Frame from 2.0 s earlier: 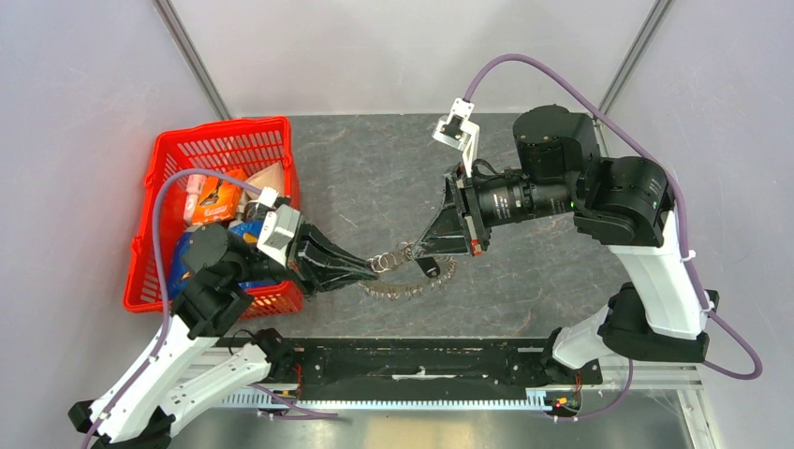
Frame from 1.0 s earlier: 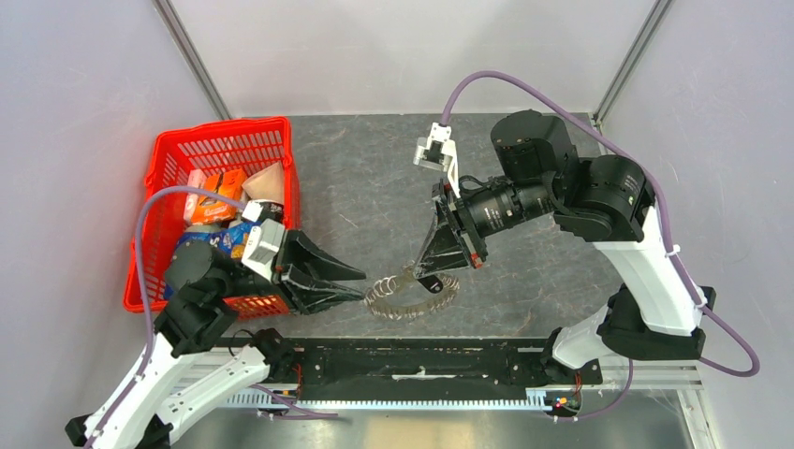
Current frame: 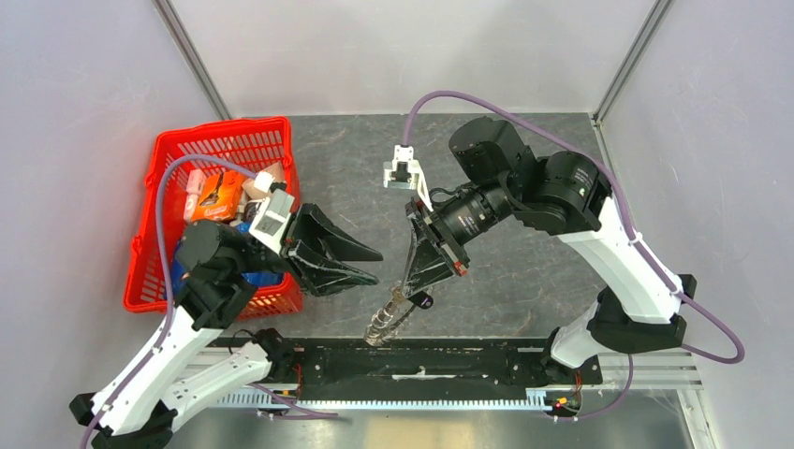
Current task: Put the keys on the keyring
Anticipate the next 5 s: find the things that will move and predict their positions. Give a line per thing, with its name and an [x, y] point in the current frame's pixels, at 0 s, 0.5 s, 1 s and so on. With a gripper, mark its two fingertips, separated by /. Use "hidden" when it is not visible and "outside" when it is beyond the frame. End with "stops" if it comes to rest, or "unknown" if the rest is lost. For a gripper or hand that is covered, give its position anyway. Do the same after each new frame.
large metal keyring with small rings: [392, 314] [387, 316] [385, 316] [384, 315] [389, 317] [390, 316] [388, 315] [411, 328] [408, 333] [411, 330] [403, 329]
black-headed key: [419, 298] [417, 298] [416, 297] [416, 295] [416, 295] [417, 295] [419, 297] [446, 316] [443, 320] [434, 311] [431, 309]
robot's left gripper: [384, 256]/[380, 275] [396, 263]/[390, 280] [395, 271]/[389, 288] [391, 272]/[385, 289] [393, 270]/[387, 287] [395, 273]/[391, 284] [391, 283]/[391, 283] [387, 288]/[387, 288] [394, 284]/[393, 286] [401, 285]/[395, 298] [406, 289]/[399, 302]
robot's right gripper: [401, 292]/[401, 292] [399, 292]/[399, 292] [399, 291]/[399, 291] [399, 289]/[399, 289] [399, 289]/[399, 289] [399, 289]/[399, 289] [399, 286]/[399, 286] [430, 308]/[430, 308] [427, 313]/[427, 313] [416, 304]/[416, 304] [413, 302]/[413, 302]

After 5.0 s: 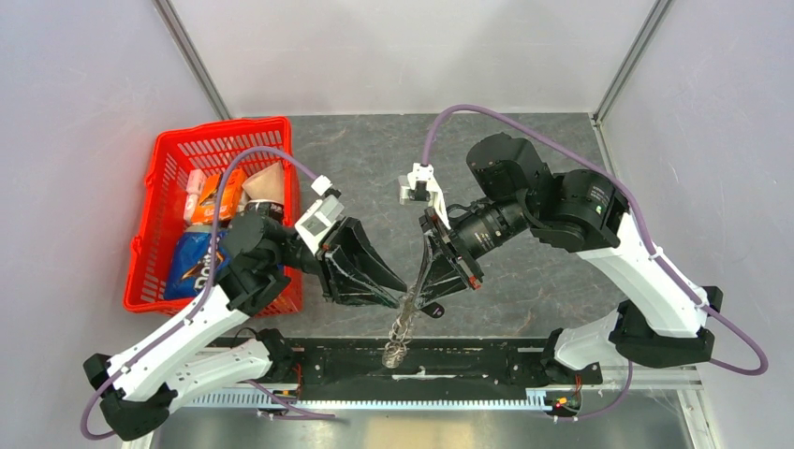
large metal keyring with small rings: [402, 329] [402, 329] [404, 312] [402, 316] [406, 320] [415, 333] [416, 328] [414, 327] [416, 331] [414, 327] [405, 311]

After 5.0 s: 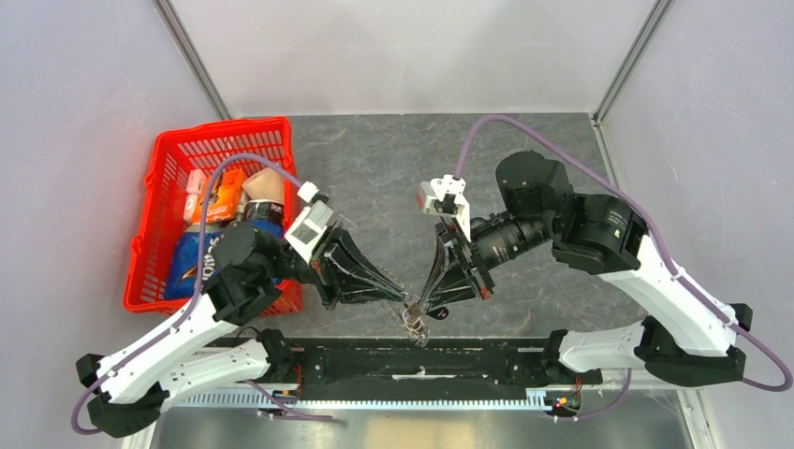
large metal keyring with small rings: [404, 310] [406, 318] [405, 312] [407, 305] [407, 307] [407, 285] [410, 260] [428, 257] [448, 249] [448, 250] [435, 249]
black-headed key: [434, 311] [427, 304] hidden hidden hidden hidden hidden hidden hidden hidden [417, 243]
robot's left gripper: [403, 294]/[403, 294] [401, 288]/[401, 288] [400, 287]/[400, 287] [402, 277]/[402, 277] [402, 274]/[402, 274] [391, 241]/[391, 272] [365, 231]/[376, 252] [367, 233]/[378, 253] stops
robot's right gripper: [419, 306]/[419, 306] [423, 316]/[418, 298] [419, 291]/[416, 274] [408, 284]/[407, 275] [405, 279]/[405, 279] [406, 257]/[406, 257] [412, 244]/[412, 244] [442, 233]/[442, 233] [440, 230]/[440, 230] [423, 245]/[423, 245] [403, 237]/[415, 232]

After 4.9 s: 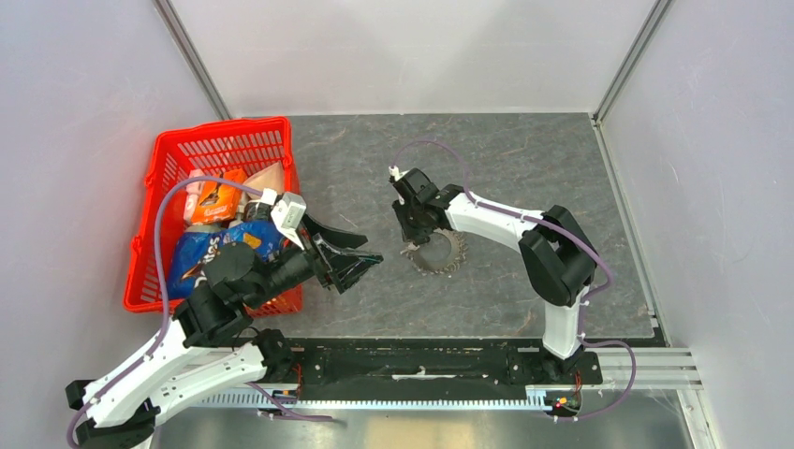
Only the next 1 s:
robot's left gripper: [370, 237]/[384, 254] [366, 237]/[383, 252] [357, 219]/[384, 230]
robot's right gripper: [407, 238]/[413, 236] [405, 207]/[438, 198] [450, 198]/[488, 194]

